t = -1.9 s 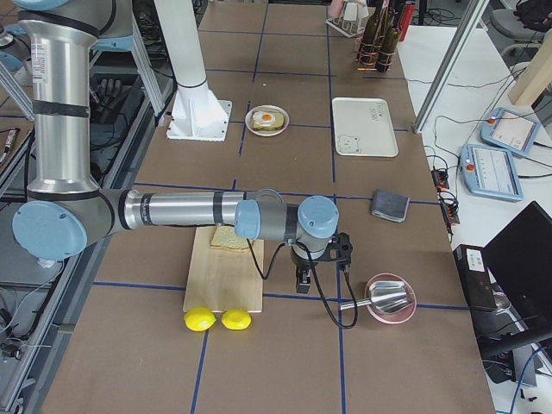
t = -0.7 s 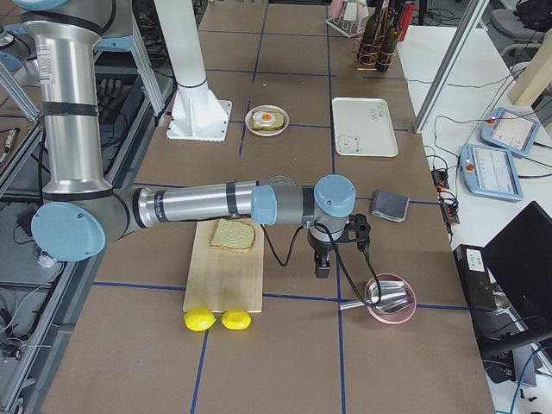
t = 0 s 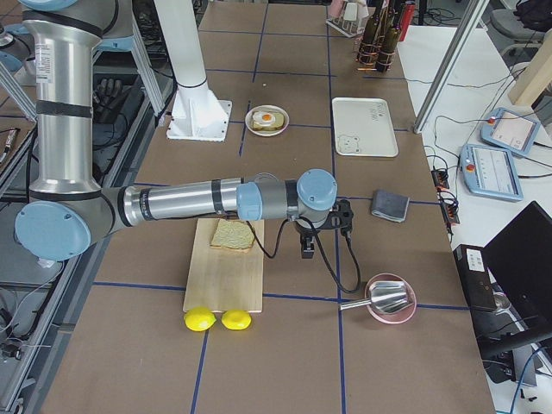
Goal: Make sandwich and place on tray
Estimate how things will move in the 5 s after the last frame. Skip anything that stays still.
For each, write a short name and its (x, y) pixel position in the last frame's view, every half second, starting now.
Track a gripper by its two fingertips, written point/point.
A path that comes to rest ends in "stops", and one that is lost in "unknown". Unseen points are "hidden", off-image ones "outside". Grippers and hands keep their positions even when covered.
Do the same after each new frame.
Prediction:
plain bread slice: (233, 235) (233, 235) (233, 235) (233, 235) (233, 235) (233, 235) (234, 235) (235, 234) (240, 223) (244, 211) (249, 199)
robot's left gripper: (322, 1)/(315, 6) (321, 6)/(314, 11) (318, 15)/(313, 21) (314, 23)/(310, 27) stops
robot's right gripper: (302, 221)/(303, 250) (280, 224)/(278, 250) (257, 229)/(252, 253) (242, 232)/(237, 256) (236, 231)/(231, 254) (231, 239)/(228, 255) (230, 245)/(228, 252) (233, 241)/(232, 248) (236, 234)/(236, 238) (238, 231)/(238, 232) (250, 201)/(250, 202)

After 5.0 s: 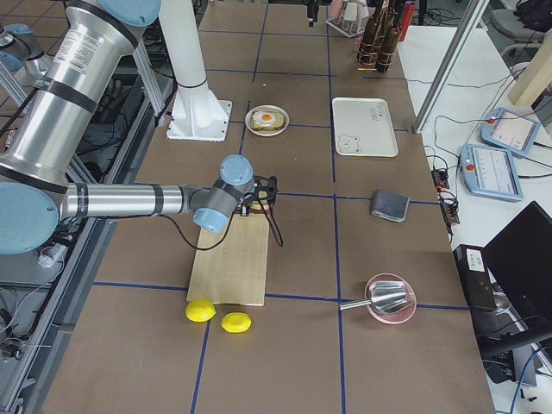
plain bread slice: (249, 199) (259, 164) (269, 128) (272, 111) (270, 113) stops
robot's left gripper: (313, 24)/(310, 28) (313, 24)/(310, 28) (313, 24)/(310, 28) (313, 24)/(310, 29) (313, 24)/(310, 29) (313, 25)/(310, 29) (311, 38)/(309, 42) (298, 64)/(297, 69) (280, 87)/(280, 94) (270, 100)/(270, 105) (263, 107)/(262, 111)
robot's right gripper: (250, 201)/(250, 202) (281, 155)/(281, 156) (287, 119)/(287, 120) (269, 112)/(269, 113) (266, 116)/(266, 117) (266, 118)/(266, 120) (276, 114)/(274, 131) (294, 129)/(293, 147) (307, 153)/(310, 171) (315, 166)/(319, 186) (316, 174)/(320, 195)

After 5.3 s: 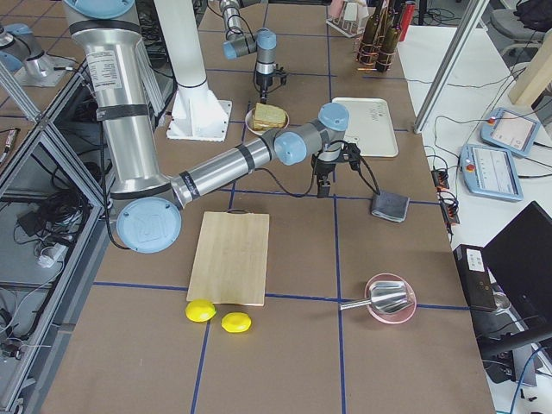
plain bread slice: (269, 115) (268, 116) (274, 113) (295, 99) (323, 102) (351, 107) (362, 110) (366, 113) stops
white plate with egg toast: (267, 121) (266, 121) (272, 118) (292, 106) (319, 109) (346, 114) (357, 117) (361, 120) stops
robot's left gripper: (262, 109)/(261, 111) (262, 109)/(262, 110) (267, 104)/(267, 104) (284, 96)/(284, 96) (308, 103)/(309, 103) (330, 108)/(331, 108) (342, 113)/(342, 113) (341, 114)/(344, 114) (324, 99)/(337, 100) (313, 77)/(321, 81) (317, 52)/(319, 60)
robot's right gripper: (316, 175)/(319, 196) (315, 178)/(319, 200) (315, 185)/(319, 207) (317, 208)/(322, 232) (312, 236)/(316, 263) (307, 248)/(308, 276) (305, 248)/(306, 277) (305, 247)/(306, 276) (306, 247)/(306, 276) (305, 250)/(305, 280) (304, 253)/(304, 283)

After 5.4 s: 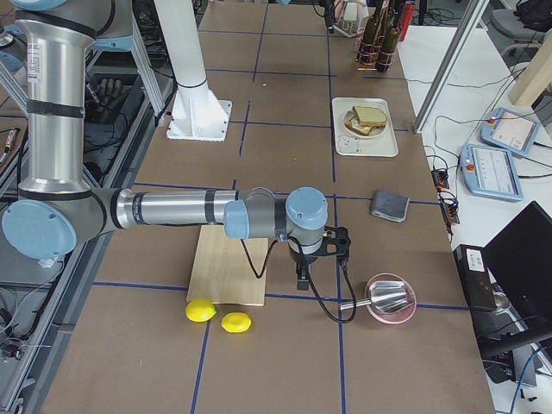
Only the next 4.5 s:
robot's left gripper: (331, 28)/(330, 37) outside/(328, 9) outside/(317, 5) outside/(310, 7) outside/(309, 2) stops
robot's right gripper: (303, 253)/(303, 283) (302, 254)/(300, 284) (300, 254)/(298, 284) (299, 255)/(297, 285) (299, 255)/(297, 285) (294, 258)/(292, 289) (292, 260)/(289, 290) (293, 255)/(290, 285) stops

